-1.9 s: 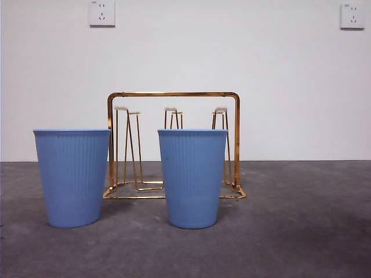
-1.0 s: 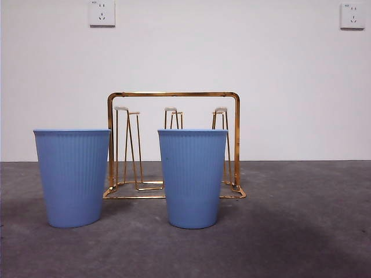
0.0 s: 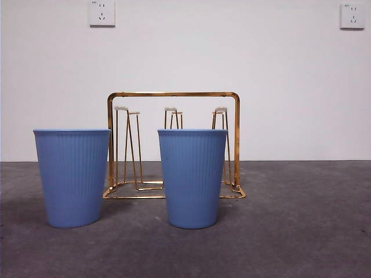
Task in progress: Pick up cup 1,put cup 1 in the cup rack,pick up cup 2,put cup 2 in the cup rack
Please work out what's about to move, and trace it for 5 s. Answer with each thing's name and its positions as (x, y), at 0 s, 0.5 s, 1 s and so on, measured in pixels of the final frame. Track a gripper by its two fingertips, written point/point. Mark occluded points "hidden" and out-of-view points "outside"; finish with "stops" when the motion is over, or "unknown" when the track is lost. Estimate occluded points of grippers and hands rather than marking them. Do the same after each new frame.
blue ribbed cup: (192, 177) (192, 177) (192, 177) (194, 175) (203, 75) hidden hidden hidden hidden hidden hidden

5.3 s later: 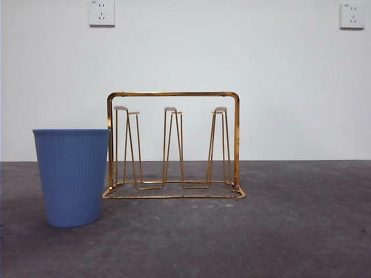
blue ribbed cup: hidden hidden hidden hidden (220, 35) (224, 58) (222, 83) (221, 106) (222, 119) (221, 133) (226, 140)
left gripper: outside outside outside outside (196, 20)/(239, 13) (201, 47)/(242, 42) (200, 71)/(239, 69) (199, 95)/(239, 93) (199, 106)/(240, 105) (198, 120)/(240, 118) (201, 136)/(249, 131)

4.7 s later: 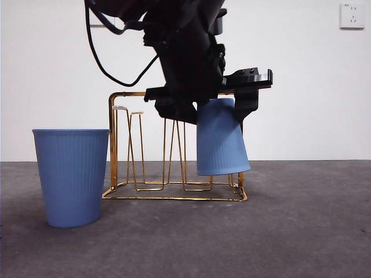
blue ribbed cup: (221, 138) (228, 142) stops
blue ribbed cup: (72, 175) (72, 175) (72, 175) (72, 175) (72, 175) (72, 175) (73, 167) (75, 135) hidden hidden hidden
left gripper: (198, 124)/(239, 122) (202, 141)/(253, 135) (209, 159)/(271, 151) (188, 63)/(252, 36) outside outside outside outside outside outside outside
right gripper: outside outside outside outside (165, 0)/(198, 6) (99, 90)/(131, 108) (94, 135)/(121, 146) (110, 126)/(116, 129) outside outside outside

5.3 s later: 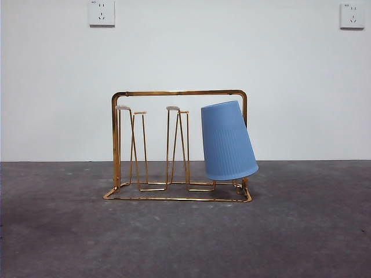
blue ribbed cup: hidden hidden hidden hidden hidden hidden hidden (80, 16) (105, 45) (112, 67) (114, 86)
left gripper: outside outside outside outside outside outside outside outside (81, 35)/(124, 24) (91, 57)/(132, 50) (95, 75)/(134, 72)

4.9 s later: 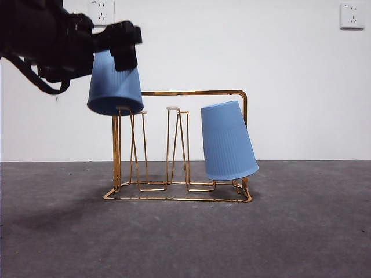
blue ribbed cup: (115, 83) (113, 104) (122, 136) (133, 132) (131, 141) (128, 142) (126, 139) stops
left gripper: (96, 71)/(135, 68) (94, 93)/(133, 91) (102, 124)/(140, 125) (113, 121)/(151, 118) (112, 129)/(151, 126) (104, 154)/(149, 151) (91, 180)/(146, 175) (80, 174)/(139, 156) outside outside outside

